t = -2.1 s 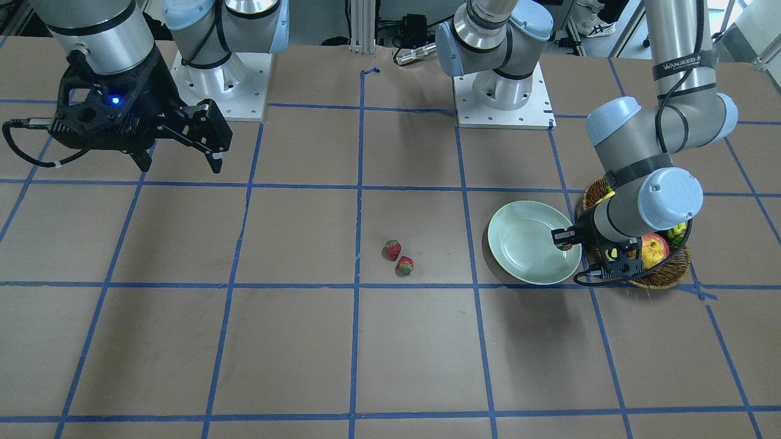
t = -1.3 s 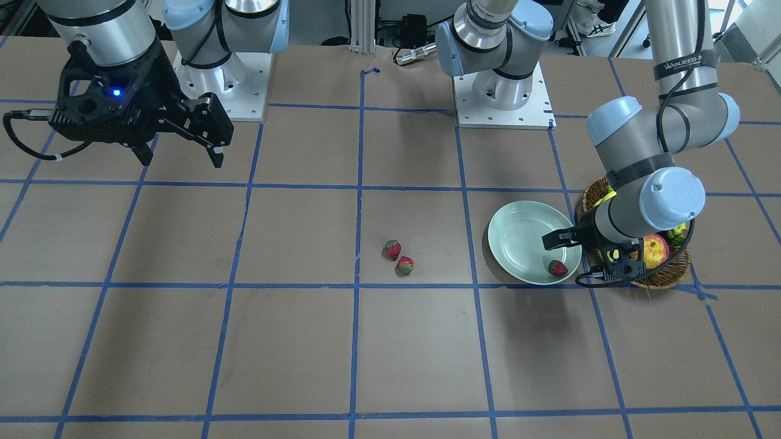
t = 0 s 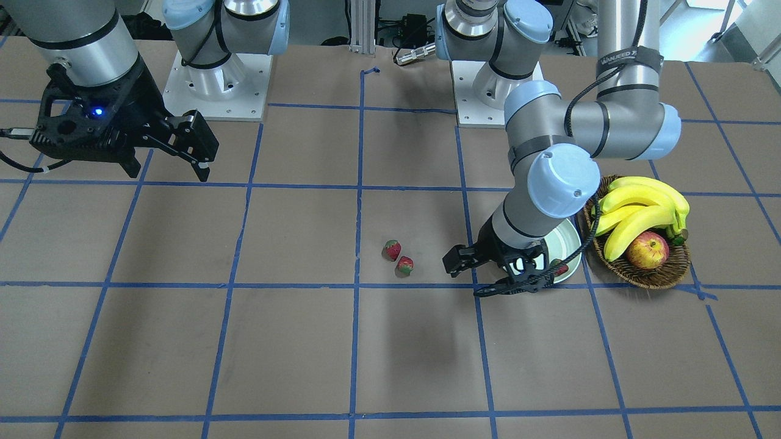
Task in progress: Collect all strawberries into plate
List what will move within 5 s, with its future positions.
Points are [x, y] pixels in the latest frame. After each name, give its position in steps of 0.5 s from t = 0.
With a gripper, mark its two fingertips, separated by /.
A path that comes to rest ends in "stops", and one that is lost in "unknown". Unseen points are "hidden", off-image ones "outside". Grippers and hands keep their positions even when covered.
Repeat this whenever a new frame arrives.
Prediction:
red strawberry: [404, 265] hidden hidden hidden hidden hidden hidden hidden hidden hidden [563, 243]
robot's left gripper: [499, 261]/[457, 271] [450, 275]/[408, 282] [431, 276]/[391, 280] [422, 267]/[390, 269] [414, 269]/[399, 269] [476, 277]/[461, 280] [545, 253]/[529, 256] [545, 240]/[529, 243] [566, 240]/[525, 248] [520, 242]/[476, 249] [451, 241]/[408, 248]

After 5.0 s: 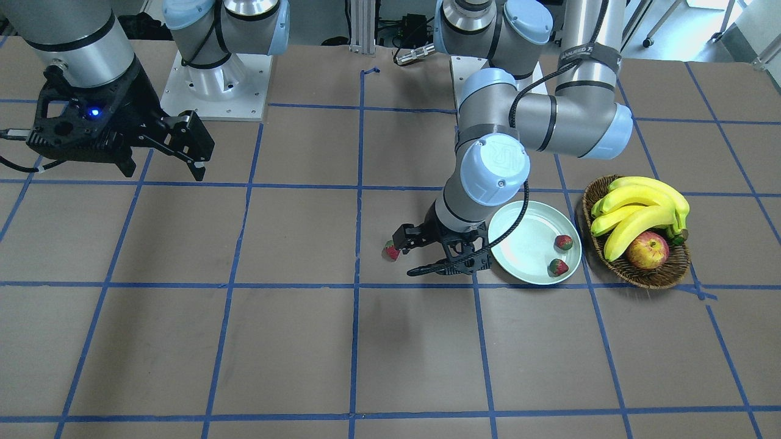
red strawberry: [392, 250] [392, 250] [392, 250] [392, 250] [392, 252] [430, 251] [477, 250] [523, 249] [529, 238] [522, 223] [519, 216]
robot's left gripper: [449, 241]/[406, 248] [421, 242]/[380, 248] [413, 245]/[376, 251] [394, 247]/[380, 249] [408, 253]/[393, 256] [501, 253]/[485, 256] [548, 237]/[533, 240] [551, 236]/[535, 239] [577, 235]/[533, 244] [618, 237]/[566, 248] [584, 205]/[524, 209]

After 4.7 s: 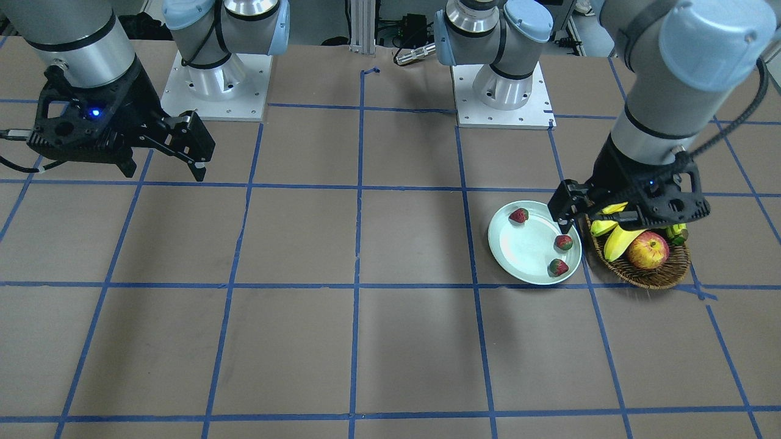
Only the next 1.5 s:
robot's left gripper: [620, 220]/[563, 230] [562, 191]/[503, 191] [560, 174]/[502, 172] [573, 172]/[516, 170]

